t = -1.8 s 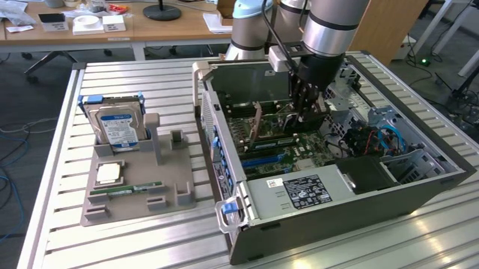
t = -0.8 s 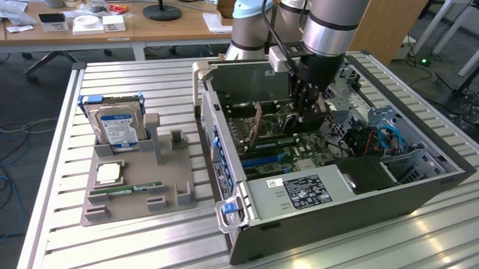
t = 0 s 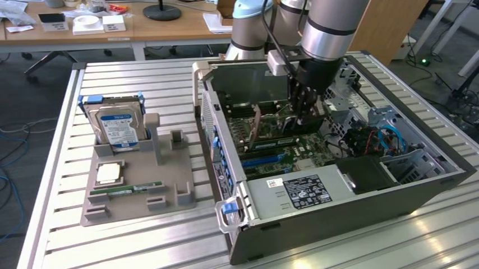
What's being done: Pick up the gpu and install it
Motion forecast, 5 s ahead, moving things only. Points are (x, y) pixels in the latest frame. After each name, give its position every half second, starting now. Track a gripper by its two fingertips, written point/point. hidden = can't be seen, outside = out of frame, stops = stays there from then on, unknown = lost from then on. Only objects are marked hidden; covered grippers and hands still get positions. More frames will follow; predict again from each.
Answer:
graphics card with metal bracket: (286, 126) (285, 126) (283, 127) (282, 128) (281, 128) (281, 130) (281, 131) stops

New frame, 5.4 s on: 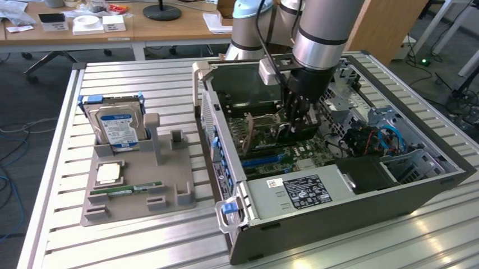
graphics card with metal bracket: (280, 134) (279, 134) (278, 134) (276, 134) (275, 136) (275, 137) (274, 140) (272, 143) (271, 144) stops
gripper: (287, 130)/(290, 136) (286, 131)/(289, 136) (285, 131)/(288, 137) (283, 131)/(286, 137) (284, 132)/(286, 138) (283, 133)/(286, 139) (282, 136)/(284, 141) (279, 139)/(282, 145) (276, 139)/(279, 145) stops

